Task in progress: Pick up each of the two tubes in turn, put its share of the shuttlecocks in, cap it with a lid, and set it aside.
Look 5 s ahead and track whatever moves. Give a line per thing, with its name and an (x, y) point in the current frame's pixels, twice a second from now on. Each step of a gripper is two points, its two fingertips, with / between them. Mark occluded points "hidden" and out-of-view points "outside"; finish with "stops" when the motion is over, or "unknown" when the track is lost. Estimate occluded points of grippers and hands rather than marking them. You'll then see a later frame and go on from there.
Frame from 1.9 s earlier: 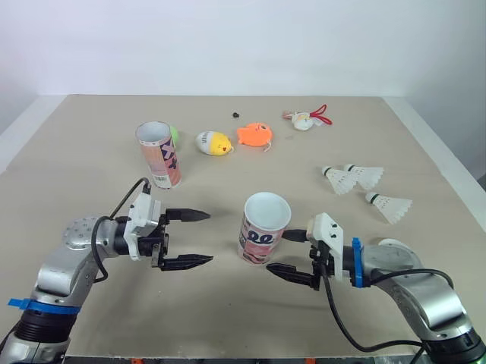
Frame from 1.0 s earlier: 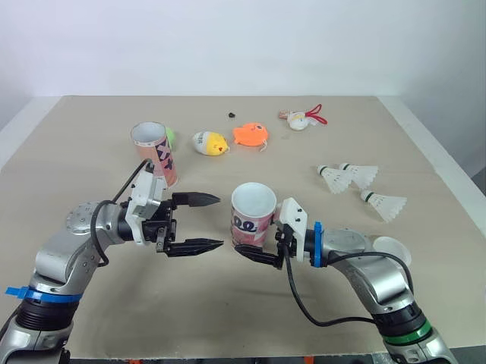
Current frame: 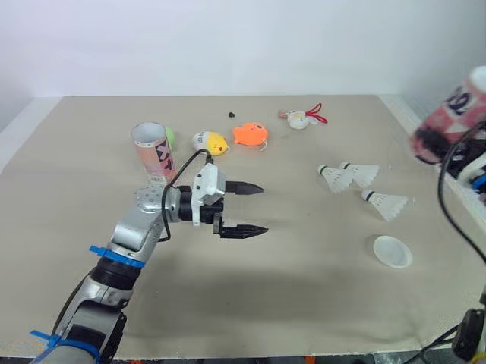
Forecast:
pink tube with circle pattern: (454, 115) (457, 172) (460, 185) (458, 184) (457, 183) (454, 182) (455, 183) (457, 186) (458, 187) stops
left gripper: (264, 190)/(269, 230) (273, 187)/(279, 224) (280, 176)/(289, 213) (286, 164)/(299, 200) (288, 163)/(300, 200) (256, 170)/(272, 199) (213, 177)/(235, 196) (166, 184)/(193, 194) (139, 183)/(169, 187) (142, 170)/(173, 174) (144, 162)/(174, 166)
right gripper: (431, 123)/(415, 133) (443, 174)/(427, 184) (449, 189)/(428, 200) (450, 196)/(420, 209) (450, 204)/(419, 217) (407, 190)/(383, 207) (356, 183)/(337, 203) (306, 183)/(288, 206) (280, 184)/(262, 208) (288, 185)/(269, 209) (291, 186)/(272, 209)

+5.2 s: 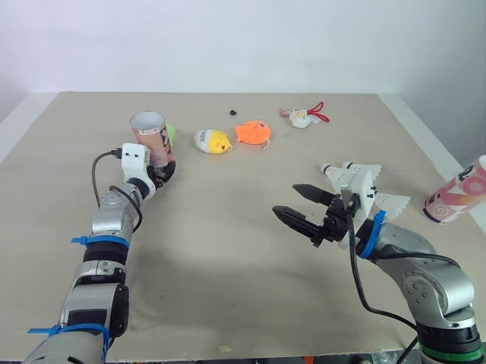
pink tube with circle pattern: (459, 190) (459, 190) (459, 189) (459, 189) (458, 188) (455, 185) (449, 181) (447, 179) (446, 177) (446, 177) (449, 180)
pink tube with dark X pattern: (153, 145) (170, 155) (186, 168) (194, 190) (202, 212) (202, 226) (193, 227) (191, 228) (189, 228) (190, 228) (193, 227)
white shuttlecock: (338, 177) (338, 177) (338, 177) (338, 177) (337, 177) (333, 177) (326, 175) (323, 174) (317, 171) (290, 181) (244, 201)
white shuttlecock: (389, 204) (389, 204) (389, 204) hidden hidden hidden (374, 199) (371, 197) (370, 196) (370, 196) hidden
white shuttlecock: (364, 173) (364, 173) (364, 173) (363, 173) (363, 173) (358, 172) (350, 169) (347, 168) stops
left gripper: (144, 159)/(174, 162) (157, 164)/(182, 178) (168, 172)/(190, 195) (175, 193)/(192, 218) (183, 213)/(195, 241) (183, 226)/(192, 255) (175, 226)/(183, 257) (172, 228)/(181, 258) (170, 228)/(179, 259) (171, 228)/(180, 258) (175, 227)/(184, 257)
right gripper: (292, 186)/(273, 209) (297, 185)/(278, 209) (304, 185)/(285, 208) (324, 188)/(301, 206) (345, 191)/(316, 204) (351, 191)/(320, 200) (337, 185)/(309, 192) (328, 179)/(303, 185) (316, 174)/(299, 179) (290, 186)/(284, 191) (251, 207)/(247, 216)

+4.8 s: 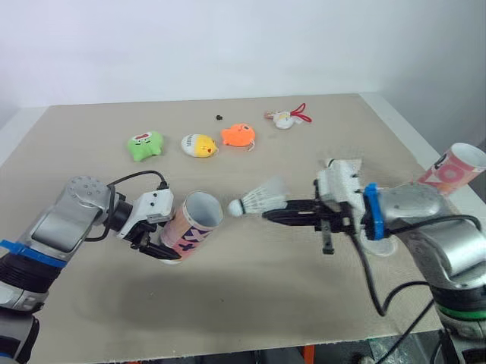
pink tube with circle pattern: (446, 177) (454, 184) (454, 184) (457, 185) (457, 185) (457, 185) (455, 184) (457, 186) stops
pink tube with dark X pattern: (191, 227) (197, 226) (197, 226) (200, 227) (201, 227) (201, 227) (200, 227) (204, 225) (207, 225) stops
white shuttlecock: (260, 199) (219, 202) hidden hidden hidden hidden hidden hidden hidden hidden hidden
white shuttlecock: hidden hidden (380, 201) (383, 202) (384, 202) (384, 199) (354, 189) (305, 185) (264, 195) (233, 210) (215, 220)
white shuttlecock: (345, 168) hidden hidden (357, 172) (359, 172) (360, 172) (357, 171) hidden hidden hidden hidden
round white plastic lid: (378, 241) (389, 248) (389, 248) (390, 248) (392, 248) (394, 249) (392, 248) (393, 249) stops
left gripper: (172, 227)/(181, 257) (178, 227)/(187, 257) (178, 227)/(188, 256) (181, 226)/(190, 256) (183, 227)/(191, 257) (183, 227)/(192, 258) (182, 227)/(191, 258) (185, 226)/(194, 256) (188, 226)/(197, 257) stops
right gripper: (267, 206)/(262, 215) (229, 209)/(226, 217) (237, 181)/(244, 211) (417, 197)/(397, 208) (400, 203)/(383, 212) (382, 202)/(372, 205) (349, 196)/(344, 198) (303, 194)/(299, 200) (266, 191)/(266, 210) (238, 185)/(246, 223) (256, 166)/(262, 209)

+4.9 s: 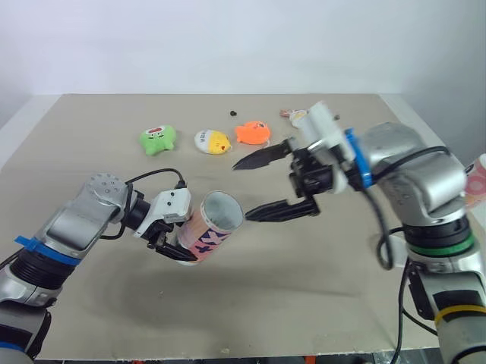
white shuttlecock: hidden (361, 171) (361, 171) (360, 170) (345, 163) (285, 175) (241, 205) (227, 211) (215, 217) stops
right gripper: (232, 168)/(245, 216) (352, 158)/(330, 180) (368, 175)/(353, 181) (345, 171)/(339, 174) (342, 167)/(337, 169) (287, 184)/(283, 191) (249, 212)/(245, 221) (256, 177)/(258, 206) (257, 156)/(262, 196) (237, 193)/(238, 208) (216, 211)/(216, 217)

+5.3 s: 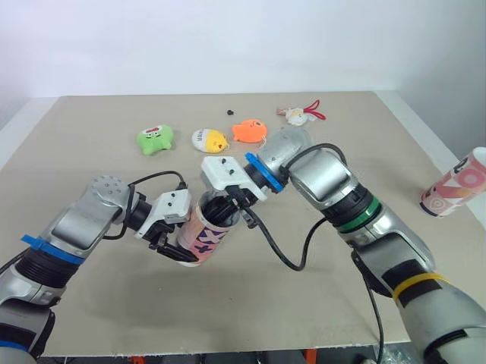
pink tube with dark X pattern: (207, 227) (207, 227) (222, 232) (237, 236) (249, 240) (251, 238) (252, 237) (251, 236) (249, 236) stops
white shuttlecock: (213, 221) (213, 221) (226, 224) (239, 227) (250, 230) (252, 229) (253, 227) (253, 226) (251, 225) (249, 224) hidden
round white plastic lid: hidden hidden hidden hidden (392, 242) (392, 242) (394, 245) (374, 239) (330, 223) (286, 206) (253, 227)
left gripper: (189, 229)/(199, 260) (189, 229)/(199, 259) (210, 233)/(218, 264) (231, 237)/(236, 268) (248, 239)/(252, 270) (251, 237)/(255, 268) (252, 235)/(257, 266) (251, 235)/(256, 266) (248, 236)/(252, 267) (245, 237)/(248, 269) (245, 237)/(248, 270)
right gripper: (203, 215)/(205, 221) (201, 208)/(204, 215) (267, 205)/(268, 212) (334, 203)/(332, 210) (390, 205)/(382, 220) (401, 218)/(388, 238) (399, 229)/(391, 239) (372, 225)/(370, 230) (322, 204)/(322, 210) (273, 184)/(275, 190) (235, 207)/(238, 214)

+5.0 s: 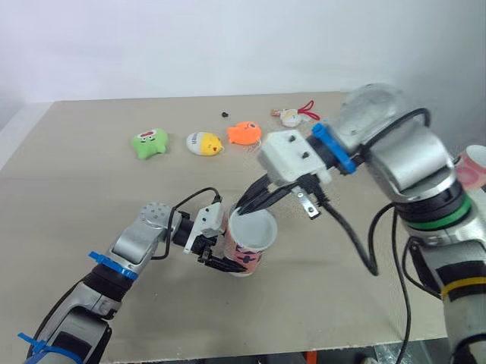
pink tube with circle pattern: (451, 180) (453, 182) (455, 184) hidden hidden hidden (455, 188) (451, 189) (461, 192) (464, 194) (465, 195)
pink tube with dark X pattern: (248, 237) (249, 239) (251, 239) (251, 240) (251, 242) (251, 243) (250, 243) (249, 243) (257, 244) stops
round white plastic lid: (253, 227) (248, 218) (254, 220) (254, 223) (254, 225) (254, 227) (254, 227) (253, 226) (262, 228) stops
left gripper: (245, 237)/(248, 270) (245, 239)/(248, 271) (248, 239)/(252, 270) (249, 240)/(252, 271) (249, 241)/(253, 273) (249, 242)/(253, 274) (249, 242)/(252, 273) (248, 241)/(251, 273) (255, 240)/(254, 279) (236, 229)/(235, 269) (210, 215)/(211, 255)
right gripper: (235, 207)/(238, 214) (231, 199)/(234, 205) (238, 203)/(241, 209) (242, 197)/(249, 210) (246, 191)/(257, 212) (249, 194)/(260, 216) (246, 221)/(249, 226) (243, 216)/(246, 220) (286, 175)/(288, 193) (289, 193)/(288, 218) (280, 226)/(275, 257)

